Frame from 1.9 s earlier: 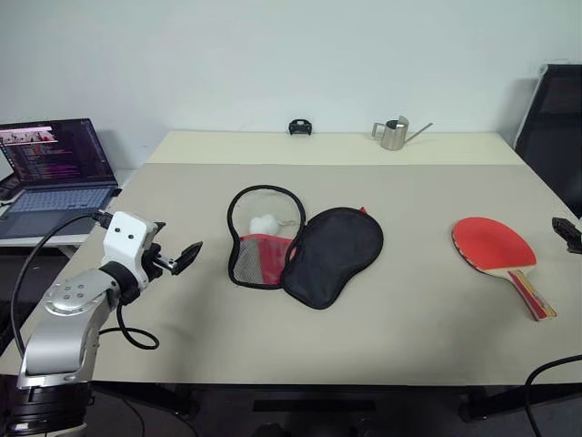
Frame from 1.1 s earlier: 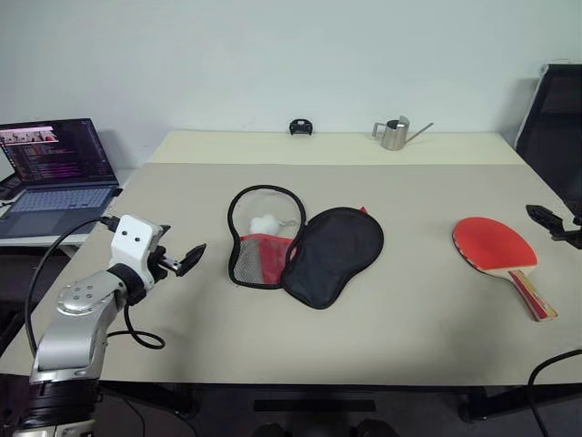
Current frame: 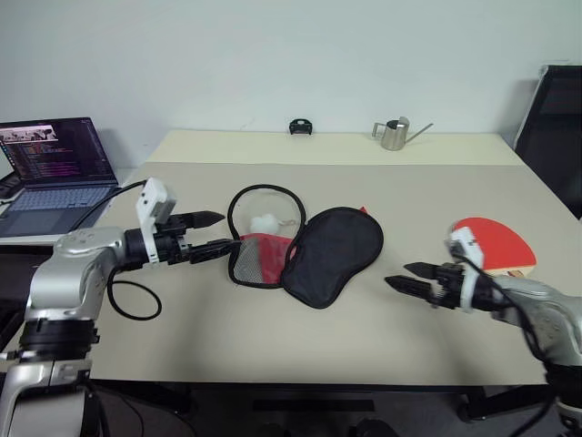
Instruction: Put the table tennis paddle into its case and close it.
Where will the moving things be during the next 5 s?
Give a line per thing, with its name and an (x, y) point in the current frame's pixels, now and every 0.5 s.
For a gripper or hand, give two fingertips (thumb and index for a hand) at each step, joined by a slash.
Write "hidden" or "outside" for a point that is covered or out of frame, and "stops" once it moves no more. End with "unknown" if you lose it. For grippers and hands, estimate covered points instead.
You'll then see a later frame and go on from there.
red and black paddle case: (303, 247) (301, 247) (301, 245) (305, 245) (315, 243) (326, 243) (335, 244) stops
white plush zipper charm: (265, 226) (265, 226) (265, 226) (265, 226) (268, 225) (275, 223) (281, 222) (284, 222) (285, 222) hidden hidden
left gripper: (225, 217)/(241, 242) (243, 221)/(254, 251) (248, 221)/(257, 252) (252, 226)/(262, 258) (260, 228)/(269, 262) (267, 229)/(274, 264) (272, 229)/(279, 265) (274, 229)/(280, 266) (289, 228)/(294, 264) (322, 218)/(327, 254) (357, 207)/(361, 247)
right gripper: (385, 279)/(404, 266) (343, 283)/(366, 273) (321, 282)/(338, 278) (338, 274)/(344, 276) (356, 262)/(360, 267) (366, 253)/(371, 259) (381, 251)/(386, 256) (395, 252)/(401, 252) (428, 253)/(440, 250) (476, 263)/(500, 260) (509, 274)/(544, 271)

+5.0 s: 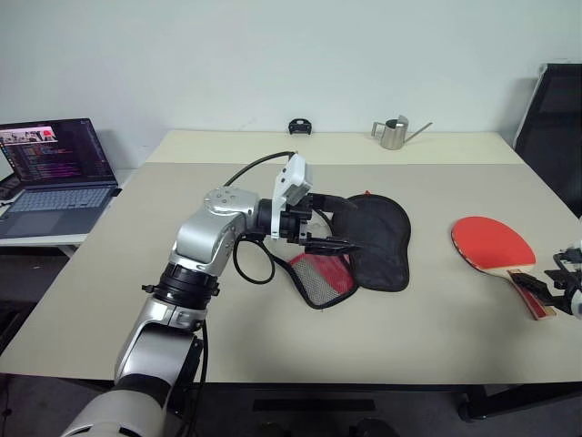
red table tennis paddle: (501, 258) (496, 245) (491, 233) (473, 213) (427, 220) (382, 227) (371, 231) stops
left gripper: (357, 207)/(361, 247) (335, 209)/(341, 247) (313, 212)/(322, 247) (293, 213)/(304, 246) (285, 213)/(298, 245) (277, 213)/(292, 245) (276, 215)/(290, 246) (265, 219)/(283, 248) (241, 233)/(262, 257) (253, 242)/(273, 263) (278, 235)/(297, 256)
right gripper: (509, 274)/(544, 271) (503, 267)/(528, 264) (497, 259)/(513, 256) (478, 243)/(490, 239) (429, 249)/(442, 245) (380, 255)/(393, 251) (367, 257)/(384, 252) (353, 240)/(382, 229) (375, 245)/(398, 224) (389, 247)/(407, 221) (401, 246)/(418, 219)

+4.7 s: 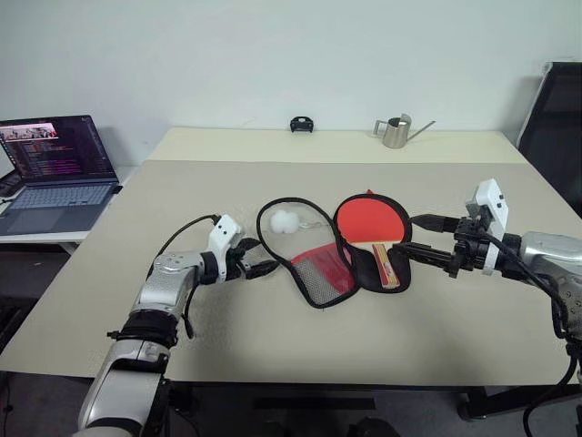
red table tennis paddle: (373, 232) (373, 232) (373, 232) (373, 232) (373, 232) (373, 232) (372, 232) (369, 231) (368, 231) (358, 236) (341, 247)
red and black paddle case: (338, 247) (347, 242) (358, 239) (381, 241) (382, 241) (376, 241) (374, 240) (371, 238) (369, 238) (360, 243) (343, 255)
left gripper: (261, 241)/(280, 262) (289, 230)/(308, 252) (320, 217)/(341, 240) (366, 195)/(391, 218) (331, 194)/(346, 221) (308, 193)/(323, 224) (294, 194)/(310, 225) (288, 197)/(304, 228) (286, 198)/(302, 229) (278, 225)/(290, 257) (265, 271)/(269, 307)
right gripper: (392, 246)/(409, 219) (408, 246)/(424, 219) (421, 246)/(438, 219) (426, 245)/(446, 219) (406, 245)/(427, 229) (394, 249)/(417, 238) (388, 254)/(409, 245) (385, 253)/(397, 249) (384, 252)/(392, 251) (373, 258)/(380, 257) (354, 270)/(360, 270)

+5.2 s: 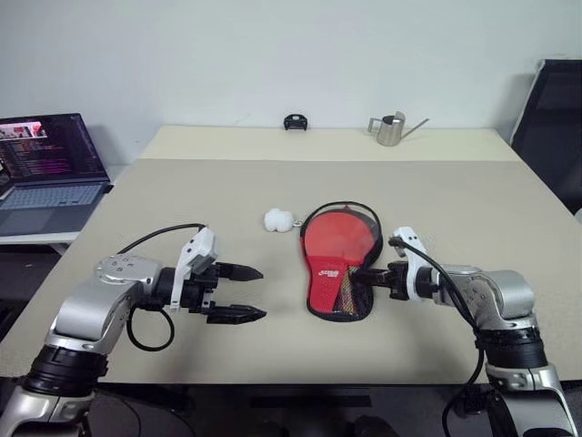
red table tennis paddle: (339, 251) (334, 279) (329, 287) (330, 293) stops
red and black paddle case: (341, 259) (336, 291) (331, 301) (331, 308) stops
white plush zipper charm: (279, 220) (286, 222) (286, 227) stops
left gripper: (264, 276)/(266, 313) (263, 290)/(262, 332) (263, 290)/(262, 332) (265, 291)/(264, 333) (268, 291)/(266, 333) (271, 269)/(277, 306) (251, 244)/(266, 273) (241, 226)/(262, 249) (264, 220)/(285, 238) (281, 227)/(299, 242) (284, 229)/(297, 240)
right gripper: (351, 275)/(357, 275) (347, 310)/(355, 309) (343, 321)/(350, 320) (344, 328)/(352, 326) (360, 322)/(376, 315) (366, 296)/(388, 276) (337, 292)/(354, 263) (320, 300)/(335, 270) (316, 300)/(333, 271) (312, 298)/(331, 271) (312, 295)/(332, 269)

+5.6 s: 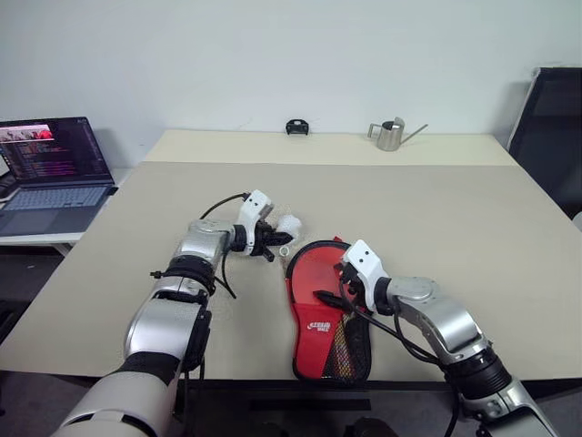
white plush zipper charm: (288, 229) (310, 213) (335, 207) hidden (388, 239) stops
white handheld controller: hidden hidden (11, 178) (34, 204) (29, 229) hidden hidden hidden hidden hidden hidden
left gripper: (286, 232)/(294, 239) (310, 216)/(316, 222) (333, 208)/(339, 214) (378, 207)/(384, 212) (386, 231)/(391, 238) (348, 219)/(363, 233) (306, 191)/(324, 208) (294, 213)/(305, 234) (313, 234)/(323, 259) (331, 257)/(339, 284) (336, 269)/(342, 296)
right gripper: (313, 292)/(334, 267) (309, 292)/(332, 267) (305, 294)/(330, 270) (306, 299)/(330, 276) (306, 300)/(329, 278) (303, 297)/(328, 273) (308, 295)/(332, 271) (326, 299)/(348, 274) (373, 269)/(395, 249) (387, 237)/(412, 224) (372, 232)/(399, 222)
human hand: outside outside (12, 150)/(35, 185) (43, 176)/(72, 209) (42, 202)/(82, 226) outside outside outside outside outside outside

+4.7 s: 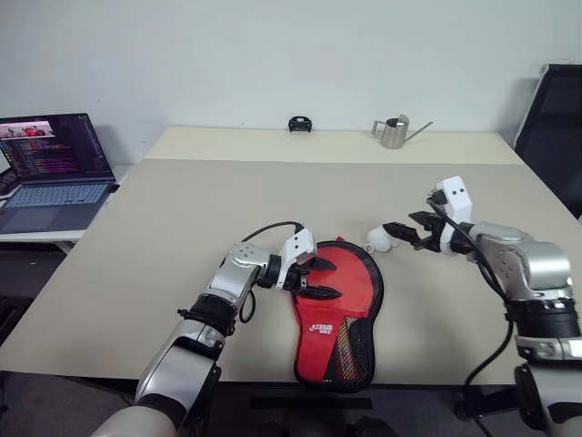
red table tennis paddle: (336, 297) (336, 297) (336, 297) (336, 297) (343, 299) (344, 299) (345, 300) stops
red and black paddle case: (337, 313) (337, 313) (337, 313) (339, 313) (343, 314) (345, 315) (346, 315) (348, 320) stops
white plush zipper charm: (384, 239) (384, 239) (381, 239) (383, 243) (408, 260) (419, 297) (433, 335) (430, 365) (419, 403) (396, 418) (384, 417)
left gripper: (336, 268)/(342, 295) (336, 269)/(342, 297) (339, 269)/(345, 297) (344, 271)/(348, 299) (348, 272)/(353, 300) (351, 275)/(355, 304) (353, 278)/(356, 307) (356, 282)/(358, 312) stops
right gripper: (382, 225)/(408, 215) (366, 237)/(393, 227) (368, 236)/(383, 230) (373, 239)/(383, 235) (397, 257)/(406, 254) (404, 294)/(413, 287) (416, 332)/(423, 322) (413, 364)/(420, 351) (405, 402)/(411, 386) (376, 421)/(383, 401) (365, 418)/(373, 401)

